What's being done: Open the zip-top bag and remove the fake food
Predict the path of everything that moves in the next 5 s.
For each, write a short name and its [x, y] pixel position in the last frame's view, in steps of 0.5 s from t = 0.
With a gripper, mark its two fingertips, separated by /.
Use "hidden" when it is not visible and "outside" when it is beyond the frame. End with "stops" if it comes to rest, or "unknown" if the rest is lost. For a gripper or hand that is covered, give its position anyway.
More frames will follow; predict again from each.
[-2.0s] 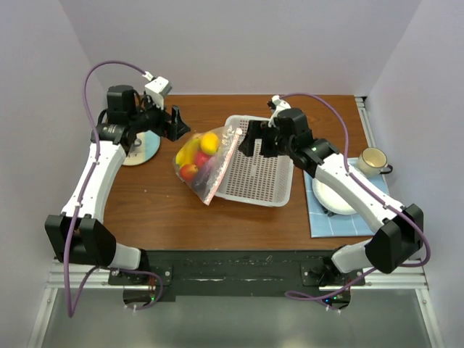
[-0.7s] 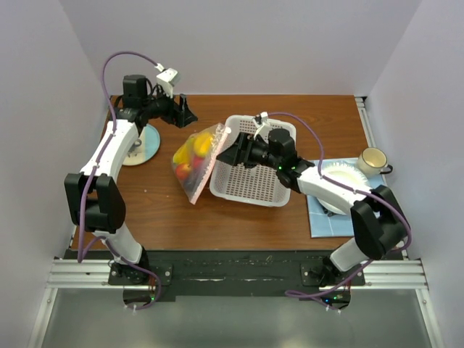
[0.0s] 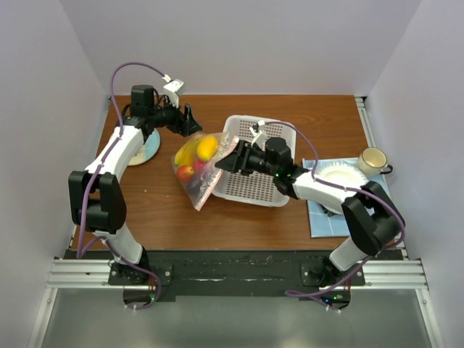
clear zip-top bag: [202, 165] [197, 138] [199, 143] [188, 174] [197, 170] [196, 160] [191, 171] [193, 174] [195, 172] [198, 165] [198, 169]
purple toy eggplant: [200, 178] [191, 140] [197, 150] [194, 178] [207, 176] [204, 170] [200, 181] [200, 184] [202, 182] [204, 176] [204, 179]
yellow toy mango: [207, 148] [206, 120] [188, 136] [173, 168] [183, 165] [185, 154] [180, 166] [180, 169] [183, 169] stops
red-orange toy fruit: [186, 173] [191, 152] [190, 159] [185, 194] [197, 188] [192, 178] [188, 191] [189, 194] [191, 192] [194, 186] [194, 188]
red toy apple: [200, 165] [202, 141] [207, 147] [190, 179] [200, 173] [205, 161] [193, 176] [194, 179] [196, 177] [199, 171] [199, 173]
yellow toy bananas: [186, 153] [199, 147] [184, 150] [166, 187] [180, 182] [183, 167] [176, 180] [177, 183] [178, 181] [179, 176] [178, 178]
orange toy peach: [197, 141] [209, 131] hidden hidden hidden hidden hidden hidden hidden hidden hidden
robot's left gripper: [190, 120]/[202, 128] [160, 94]/[173, 97] [139, 102]/[146, 106] [152, 113]/[150, 109] [174, 122]/[172, 124] [173, 128]/[173, 137] [176, 134]/[176, 144] [183, 135]/[183, 142] [189, 139]/[189, 139] [186, 132]/[186, 132] [185, 133]/[185, 133]
robot's right gripper: [216, 165]/[223, 166] [195, 94]/[195, 94] [187, 132]/[187, 132] [188, 134]/[188, 134] [192, 141]/[192, 141] [187, 139]/[187, 139] [184, 144]/[184, 144] [183, 151]/[183, 151] [193, 145]/[193, 145] [199, 139]/[199, 139] [193, 144]/[200, 133]

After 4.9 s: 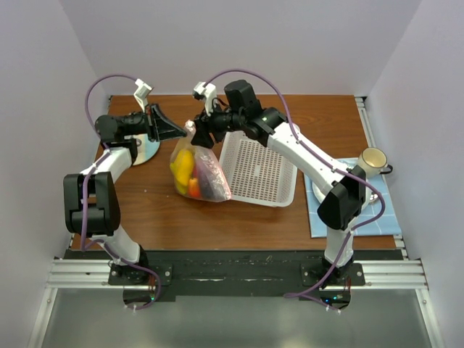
clear zip-top bag: [198, 169] [197, 169] [198, 170] [198, 170] [198, 171] [194, 171] [188, 168] [189, 167] [195, 168] stops
purple toy eggplant: [204, 179] [204, 179] [204, 180] [204, 181] [203, 181] [199, 182] [193, 183] [194, 181] [203, 179] stops
red-orange toy fruit: [194, 188] [194, 188] [194, 188] [193, 189] [193, 189] [189, 188] [181, 187] [183, 186] [191, 188] stops
robot's right gripper: [192, 142]/[199, 132] [185, 137]/[190, 128] [182, 131]/[185, 126] [186, 128]/[187, 127] [191, 134]/[192, 133] [193, 139]/[194, 138] [192, 156]/[194, 153] [183, 138]/[189, 131] [181, 135]/[188, 129] [185, 127]/[189, 123] [185, 125]/[187, 124]

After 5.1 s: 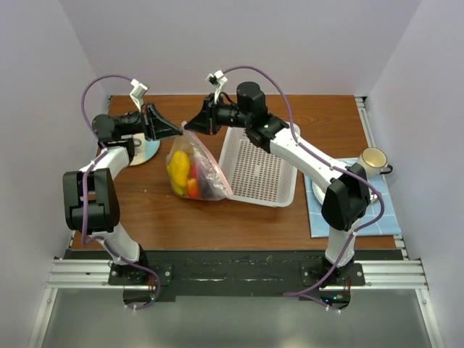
clear zip-top bag: [196, 167] [196, 168] [196, 168] [196, 169] [196, 169] [194, 169] [185, 160] [185, 159] [188, 164] stops
purple toy eggplant: [204, 178] [204, 179] [204, 180] [204, 181] [204, 181] [202, 180] [194, 176] [194, 173] [198, 175] stops
yellow toy mango: [181, 168] [181, 169] [181, 169] [181, 170] [181, 170] [179, 171] [174, 165] [172, 162] [175, 166] stops
red-orange toy fruit: [193, 188] [193, 188] [193, 189] [194, 190] [193, 190] [191, 189] [184, 183] [183, 180] [187, 183] stops
red toy apple: [196, 170] [196, 171] [196, 172] [196, 172] [196, 172] [195, 172] [187, 167] [186, 163] [191, 163] stops
yellow toy bananas: [174, 178] [174, 178] [174, 178] [174, 178] [174, 178] [173, 178] [169, 173] [168, 169] stops
green toy fruit: [188, 159] [188, 159] [188, 159] [188, 159] [188, 159] [186, 158] [180, 152] [179, 149] stops
robot's left gripper: [182, 132]/[182, 132] [182, 130]/[182, 133] [185, 127]/[185, 127] [188, 128]/[187, 131] [188, 130]/[188, 130] [188, 132]/[188, 132] [176, 119]/[176, 119] [176, 118]/[176, 118] [183, 129]/[183, 129] stops
robot's right gripper: [186, 126]/[187, 125] [186, 127]/[187, 126] [186, 128]/[187, 128] [186, 128]/[187, 128] [188, 129]/[188, 128] [196, 146]/[197, 145] [206, 178]/[207, 177] [214, 197]/[218, 192] [207, 161]/[215, 152] [204, 163]/[211, 158] [198, 160]/[198, 160]

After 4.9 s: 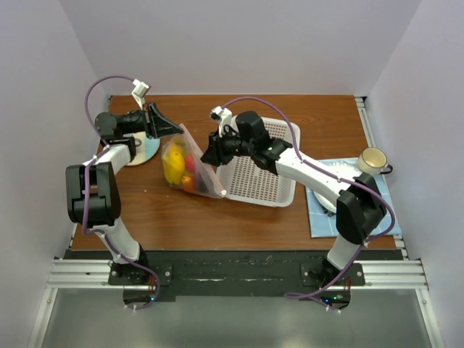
clear zip-top bag: [189, 165] [190, 155] [190, 149] [190, 149] [189, 150] [188, 154] [190, 149] [191, 149] [154, 149] [155, 175] [160, 184]
purple toy eggplant: [199, 175] [199, 166] [200, 159] [202, 159] [201, 159] [202, 161] [202, 155] [201, 154] [166, 156] [164, 182] [171, 192]
yellow toy mango: [175, 167] [176, 161] [176, 157] [178, 158] [176, 159] [176, 160] [177, 160] [178, 162] [140, 162] [140, 185] [145, 192]
red-orange toy fruit: [188, 183] [189, 176] [190, 171] [192, 170] [191, 171] [190, 173] [191, 169] [193, 169] [156, 170] [151, 196] [156, 203]
red toy apple: [191, 163] [192, 158] [192, 154] [193, 153] [191, 153] [191, 156] [193, 152] [192, 153] [155, 153] [157, 180] [164, 187]
yellow toy bananas: [168, 166] [169, 163] [169, 161] [169, 161] [168, 161] [167, 162] [170, 162] [170, 163] [129, 161] [130, 182] [134, 187]
orange toy peach: [175, 151] hidden hidden hidden hidden hidden [176, 146] [176, 148] [136, 147] [142, 167] [147, 171]
robot's left gripper: [183, 130]/[183, 130] [159, 123]/[158, 125] [150, 41]/[171, 55] [171, 123]/[192, 129] [175, 122]/[196, 128] [183, 131]/[184, 131] [179, 128]/[179, 128] [178, 126]/[178, 126] [138, 119]/[138, 119] [150, 150]/[150, 150] [170, 157]/[170, 157]
robot's right gripper: [200, 160]/[203, 158] [199, 147]/[199, 147] [203, 136]/[203, 136] [206, 132]/[206, 132] [198, 136]/[198, 136] [198, 140]/[198, 140] [213, 128]/[213, 128] [223, 128]/[231, 127] [204, 125]/[213, 123] [225, 164]/[233, 162] [183, 152]/[191, 149]

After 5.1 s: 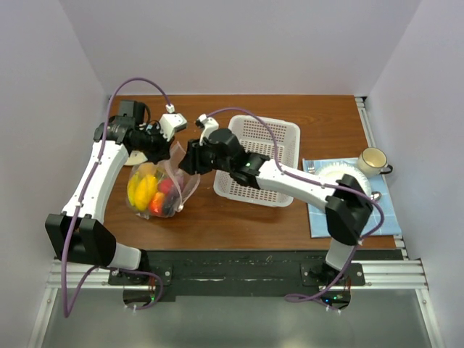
clear zip-top bag: [161, 184] [161, 184] [162, 186] [164, 187] [168, 189] [172, 190] [171, 189] [172, 190] [176, 193] [180, 196] [180, 196]
purple toy eggplant: [173, 193] [174, 192] [176, 194] [177, 194] [183, 199] [188, 204] [188, 204] [199, 202] [203, 207] [208, 209] [208, 210]
yellow toy mango: [146, 192] [146, 192] [151, 187] [153, 188] [156, 187] [160, 186] [156, 189] [162, 195] [168, 200] [172, 205] [172, 205]
red-orange toy fruit: [157, 204] [159, 203] [161, 202] [162, 203] [164, 204] [166, 205] [168, 205] [180, 205] [183, 213] [190, 217] [190, 217]
red toy apple: [165, 187] [166, 185] [168, 186] [170, 186] [172, 187] [175, 189] [174, 187] [179, 185] [180, 191] stops
yellow toy bananas: [134, 187] [134, 187] [137, 182] [138, 183] [144, 181] [150, 181] [147, 182] [145, 186] [149, 184] [154, 184] [155, 184]
orange toy peach: [147, 170] [146, 170] [153, 166] [154, 166] [162, 165] [168, 165] [160, 165] [157, 170] [164, 171] [171, 177] [171, 177]
robot's left gripper: [170, 157]/[170, 157] [170, 154]/[170, 154] [115, 122]/[137, 136] [114, 176]/[133, 183] [121, 170]/[139, 176] [132, 165]/[149, 174] [144, 176]/[144, 176] [134, 192]/[134, 192] [131, 191]/[132, 192] [133, 188]/[148, 196] [145, 192]/[155, 200]
robot's right gripper: [180, 165]/[187, 163] [175, 172]/[183, 169] [175, 187]/[188, 182] [177, 190]/[192, 184] [179, 196]/[194, 191] [183, 200]/[197, 195] [184, 198]/[196, 193] [194, 195]/[199, 193] [194, 205]/[205, 198] [200, 205]/[207, 200] [200, 205]/[206, 200]

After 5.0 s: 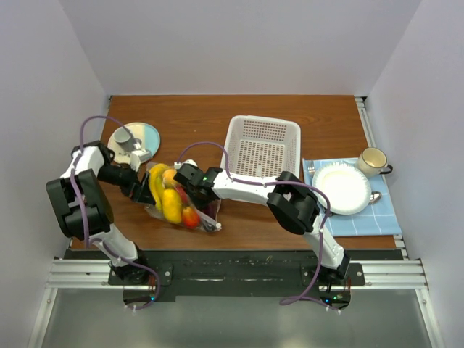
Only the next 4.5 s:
clear zip-top bag: [180, 196] [181, 198] [175, 196] [174, 191] [172, 192] [167, 197] [157, 202] stops
purple toy eggplant: [208, 210] [207, 210] [220, 202] [254, 178] [269, 173] [277, 168] stops
yellow toy mango: [172, 205] [172, 206] [167, 208] [169, 210] [175, 211] [175, 215] [163, 222] stops
red-orange toy fruit: [190, 217] [188, 217] [185, 214] [184, 201] [185, 196] [185, 199] [176, 207] stops
red toy apple: [183, 194] [183, 194] [178, 190] [168, 186] [166, 188] [166, 194] [161, 198] stops
yellow toy bananas: [155, 184] [156, 186] [150, 178] [148, 175] [146, 180] [145, 194] stops
orange toy peach: [171, 177] [170, 178] [170, 173] [166, 168] [167, 170] [165, 177] [164, 182] [166, 181] stops
robot's left gripper: [147, 194]/[156, 202] [153, 210]/[153, 210] [140, 195]/[140, 195] [134, 182]/[134, 182] [135, 185]/[135, 185] [127, 203]/[127, 203] [119, 201]/[119, 201] [122, 201]/[122, 201] stops
robot's right gripper: [200, 205]/[206, 200] [199, 205]/[206, 200] [211, 190]/[218, 186] [252, 157]/[261, 155] [260, 183]/[274, 177] [206, 184]/[214, 178] [196, 204]/[203, 195] [180, 222]/[188, 205] [174, 217]/[181, 199] [171, 213]/[178, 196]

